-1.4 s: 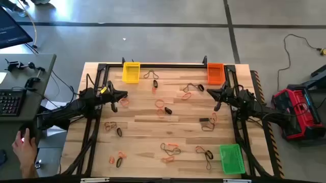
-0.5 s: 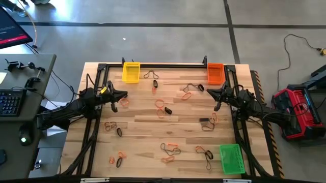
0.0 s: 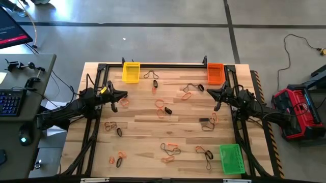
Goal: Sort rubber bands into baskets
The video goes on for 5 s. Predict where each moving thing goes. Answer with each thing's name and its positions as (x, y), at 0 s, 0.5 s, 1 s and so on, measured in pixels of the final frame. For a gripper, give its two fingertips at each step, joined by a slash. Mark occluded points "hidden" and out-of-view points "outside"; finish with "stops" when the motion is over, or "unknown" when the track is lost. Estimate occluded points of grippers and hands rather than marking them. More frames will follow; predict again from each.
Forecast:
robot's left gripper: (128, 93)/(128, 93) (128, 93)/(128, 93) (127, 92)/(127, 92) (129, 96)/(129, 96) (130, 93)/(130, 93) (135, 95)/(135, 95) (138, 96)/(138, 96) (139, 98)/(139, 98) (138, 99)/(138, 99) (143, 104)/(143, 104) (154, 111)/(154, 111)

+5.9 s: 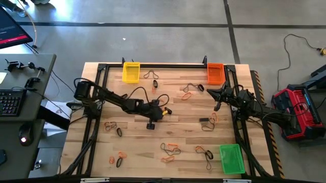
thin orange rubber band: hidden hidden hidden (169, 125) (173, 127) (178, 129) (180, 125) (181, 120) (182, 116) (183, 113) (182, 112)
robot's left gripper: (163, 116)/(162, 119) (162, 117)/(162, 118) (162, 117)/(162, 117) (167, 121)/(167, 121) (175, 127)/(175, 127) (177, 128)/(177, 128) (180, 125)/(180, 125) (181, 117)/(181, 117) (181, 112)/(181, 112) stops
robot's right gripper: (207, 90)/(207, 90) (207, 90)/(207, 90) (207, 90)/(207, 90) (207, 90)/(207, 90) (207, 90)/(207, 90) (207, 90)/(207, 90) (207, 92)/(207, 92) (200, 101)/(200, 101) (194, 109)/(194, 105) (183, 113)/(184, 108) (181, 111)/(181, 111)

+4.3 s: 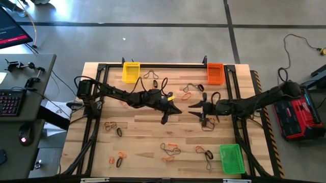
thin orange rubber band: (183, 113) (182, 112) (182, 112) (193, 115) (202, 123) hidden hidden hidden hidden hidden hidden
robot's left gripper: (182, 112)/(182, 112) (182, 112)/(182, 112) (181, 111)/(181, 112) (179, 109)/(178, 114) (178, 110)/(177, 114) (178, 110)/(177, 114) (177, 110)/(177, 114) (177, 110)/(176, 114) (177, 110)/(176, 114) (175, 110)/(174, 114) (172, 114)/(172, 115)
robot's right gripper: (187, 112)/(188, 108) (181, 112)/(181, 109) (183, 110)/(183, 110) (193, 114)/(193, 114) (211, 133)/(211, 133) (226, 151)/(226, 151) (231, 153)/(231, 153) (233, 157)/(233, 157) (234, 158)/(235, 155) (228, 156)/(230, 150) (209, 159)/(211, 153)

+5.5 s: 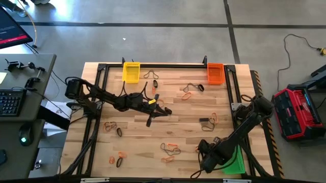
robot's right gripper: (208, 157)/(210, 153) (209, 154)/(212, 149) (211, 152)/(211, 152) (212, 157)/(212, 156) (202, 148)/(202, 148) (190, 133)/(190, 133) (181, 124)/(181, 124) (178, 123)/(178, 123) (184, 98)/(184, 98) (194, 81)/(194, 81) (200, 78)/(200, 78)

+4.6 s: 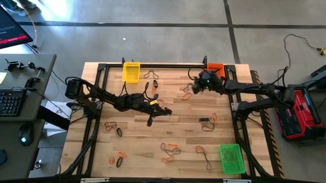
robot's right gripper: (196, 79)/(196, 79) (201, 77)/(201, 77) (212, 72)/(212, 72) (216, 71)/(216, 71) (215, 70)/(215, 70) (213, 75)/(213, 75) (213, 77)/(216, 75) (216, 69)/(218, 68) (207, 67)/(207, 67) (191, 75)/(191, 75) (185, 89)/(185, 89)

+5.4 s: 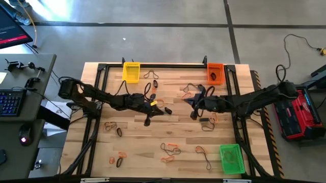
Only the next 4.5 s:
robot's left gripper: (164, 114)/(164, 115) (144, 118)/(144, 119) (127, 122)/(127, 122) (119, 122)/(119, 123) (116, 122)/(116, 123) (114, 122)/(115, 126) (116, 122)/(117, 126) (116, 123)/(116, 126) (116, 125)/(116, 125) (118, 125)/(118, 125)
robot's right gripper: (184, 100)/(184, 100) (184, 103)/(184, 103) (183, 104)/(183, 104) (181, 104)/(181, 104) stops

